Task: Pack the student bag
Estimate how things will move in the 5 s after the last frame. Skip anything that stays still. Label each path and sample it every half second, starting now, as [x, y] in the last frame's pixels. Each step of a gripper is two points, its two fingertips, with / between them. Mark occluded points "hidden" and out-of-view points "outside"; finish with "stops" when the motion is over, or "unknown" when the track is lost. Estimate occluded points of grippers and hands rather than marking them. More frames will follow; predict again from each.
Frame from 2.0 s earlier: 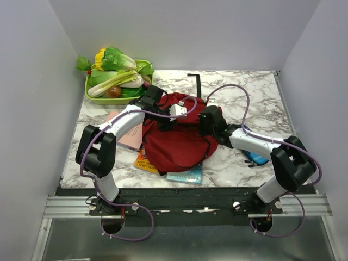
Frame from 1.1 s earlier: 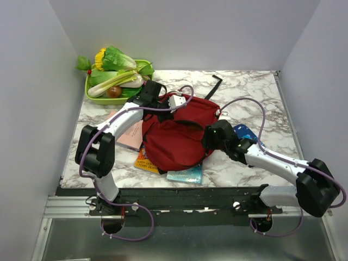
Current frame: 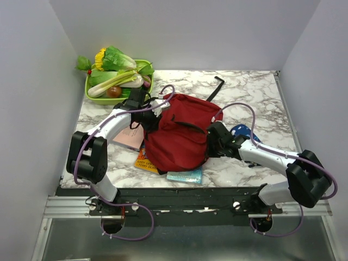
red backpack: [181, 132] [184, 134] [186, 138] [186, 139] stops
robot's left gripper: [157, 127]/[158, 129] [168, 123]/[168, 123] [167, 122]/[170, 125] [158, 123]/[160, 125] [159, 117]/[162, 120] [158, 119]/[161, 122] [167, 127]/[169, 131] [169, 125]/[170, 129] [172, 125]/[173, 127] stops
robot's right gripper: [205, 154]/[206, 154] [209, 149]/[210, 149] [195, 128]/[206, 126] [176, 119]/[184, 119] [174, 121]/[180, 121] [172, 124]/[176, 124] [173, 125]/[176, 125] [175, 126]/[175, 126] [178, 122]/[178, 122] [185, 124]/[185, 124] [199, 133]/[199, 133]

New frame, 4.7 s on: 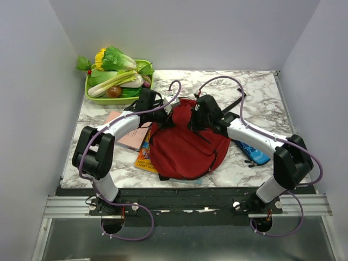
robot's left gripper: [174, 125]/[174, 125] [175, 124]/[175, 124] [175, 124]/[175, 124] [174, 117]/[176, 119] [179, 123]/[182, 129] [198, 143]/[198, 150] [204, 148]/[204, 156] [204, 151]/[202, 159] [205, 159]/[202, 166] [205, 160]/[203, 165] [203, 164]/[203, 164]
robot's right gripper: [188, 126]/[188, 126] [206, 137]/[206, 137] [217, 143]/[217, 143] [214, 147]/[224, 148] [210, 163]/[219, 165] [208, 161]/[214, 163] [207, 162]/[215, 165] [205, 159]/[214, 161] [206, 160]/[214, 162] [208, 160]/[215, 162] [209, 159]/[218, 162]

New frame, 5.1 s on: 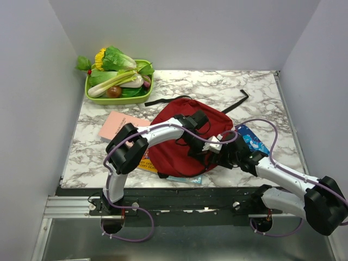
robot's left gripper: [204, 163]/[204, 163] [210, 154]/[210, 154] [212, 150]/[212, 150] [210, 143]/[210, 143] [209, 143]/[209, 148] [209, 142]/[208, 149] [208, 143]/[207, 150] [209, 142]/[207, 152] [207, 136]/[205, 147] [205, 141]/[203, 151] [204, 146]/[201, 153]
robot's right gripper: [208, 159]/[218, 163] [210, 158]/[221, 163] [209, 158]/[216, 161] [217, 146]/[217, 146] [214, 148]/[214, 148] [209, 144]/[209, 144] [207, 144]/[207, 144] stops

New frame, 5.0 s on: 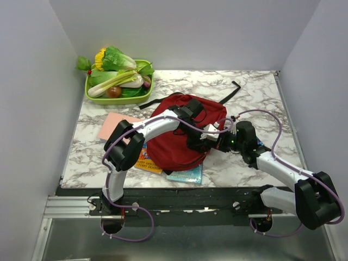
red backpack: [185, 132] [186, 132] [186, 131] [187, 130] [188, 126] [189, 123] stops
robot's left gripper: [204, 146]/[202, 153] [204, 149]/[204, 149] [201, 152]/[201, 152] [204, 148]/[204, 148] [197, 149]/[197, 149] [208, 131]/[206, 142] [209, 138]/[206, 148] [212, 137]/[210, 146] [211, 140]/[209, 147] [210, 143]/[208, 147] [210, 143]/[210, 143]
robot's right gripper: [206, 144]/[206, 144] [207, 144]/[207, 144] [211, 141]/[211, 141] [213, 141]/[213, 141] [218, 125]/[218, 125] [218, 129]/[218, 129] [218, 129]/[218, 129] [219, 130]/[219, 130] stops

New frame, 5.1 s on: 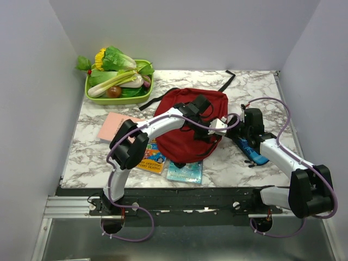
red backpack: [191, 124] [190, 121] [189, 119] [188, 119] [188, 119] [191, 118] [197, 116] [197, 111] stops
robot's left gripper: [209, 142]/[209, 142] [199, 148]/[199, 148] [193, 148]/[193, 148] [202, 138]/[202, 138] [201, 139]/[201, 139] [201, 140]/[201, 140] [185, 140]/[185, 140] [169, 135]/[169, 135] [172, 124]/[172, 124] [173, 128]/[173, 128] [182, 110]/[184, 116]
robot's right gripper: [219, 131]/[219, 131] [219, 125]/[219, 125] [219, 115]/[227, 118] [209, 131]/[217, 137] [205, 138]/[213, 146] [213, 139]/[213, 139] [228, 130]/[228, 130] [231, 120]/[231, 120] [214, 116]/[225, 120] [195, 137]/[205, 138] [203, 134]/[211, 134]

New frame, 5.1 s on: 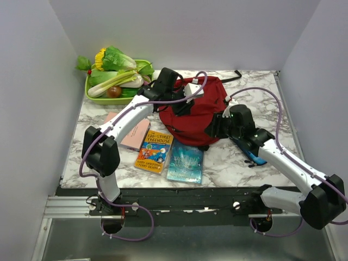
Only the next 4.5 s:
robot's left gripper: [189, 107]/[190, 113] [194, 127]/[196, 134] [194, 127]/[195, 136] [199, 128]/[199, 128] [199, 109]/[199, 109] [192, 114]/[192, 114] [187, 115]/[189, 118] [162, 131]/[164, 135] [167, 150]/[167, 153] [169, 150]/[169, 153]
robot's right gripper: [204, 130]/[212, 130] [208, 135]/[213, 135] [209, 142]/[213, 142] [208, 144]/[211, 145] [208, 145]/[211, 145] [200, 149]/[209, 151] [193, 156]/[200, 159] [193, 156]/[199, 159] [193, 155]/[199, 158] [194, 153]/[201, 157]

